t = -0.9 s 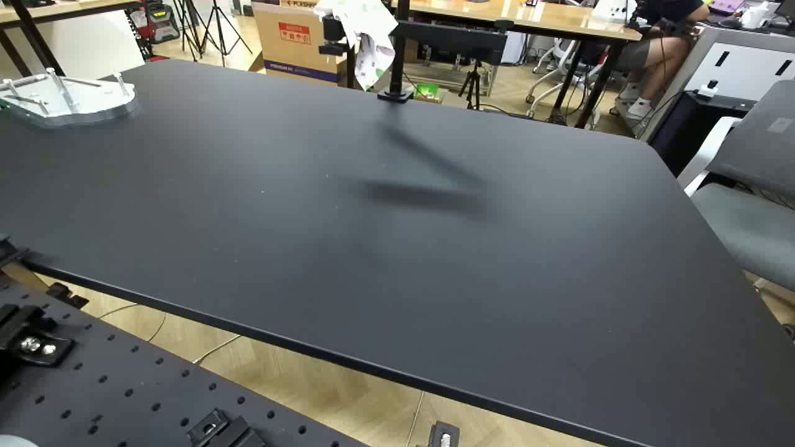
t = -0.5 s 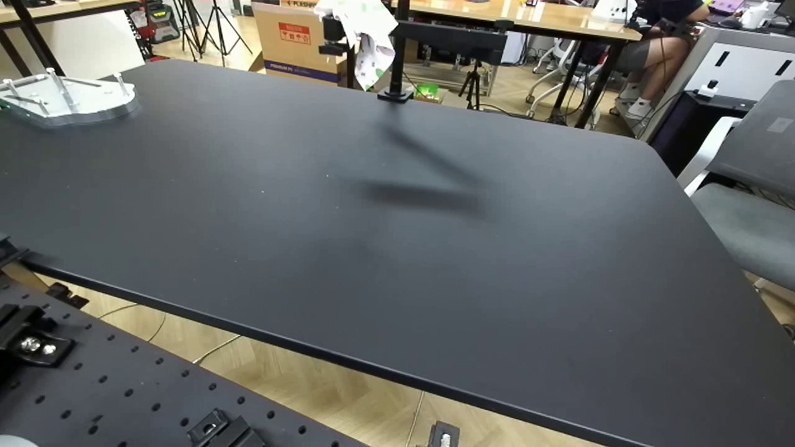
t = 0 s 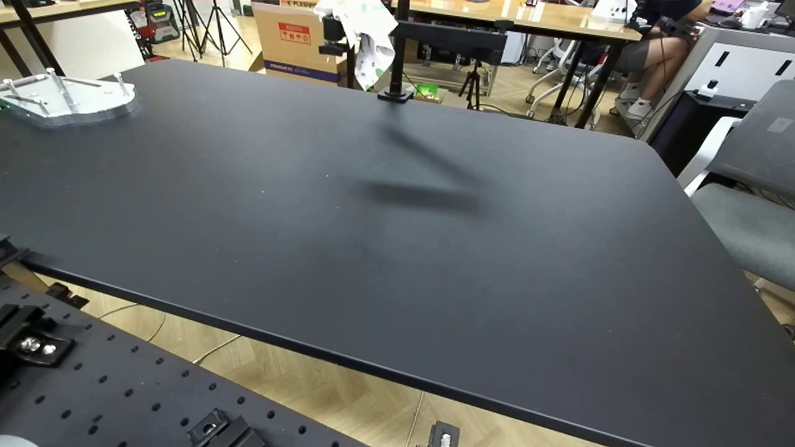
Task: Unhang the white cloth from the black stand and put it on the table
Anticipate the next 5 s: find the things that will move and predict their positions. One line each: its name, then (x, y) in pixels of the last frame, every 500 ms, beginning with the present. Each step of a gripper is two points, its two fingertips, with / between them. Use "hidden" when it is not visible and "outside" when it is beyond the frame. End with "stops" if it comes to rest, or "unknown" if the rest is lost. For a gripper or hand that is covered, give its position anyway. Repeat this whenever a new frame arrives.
white patterned cloth: (364, 34) (364, 34) (364, 34) (364, 34) (364, 33) (364, 32) (364, 31) (321, 33) (254, 50) (258, 96) (266, 123)
black robot gripper: outside outside outside outside outside outside outside outside outside (237, 46)/(250, 47) (226, 61)/(257, 62)

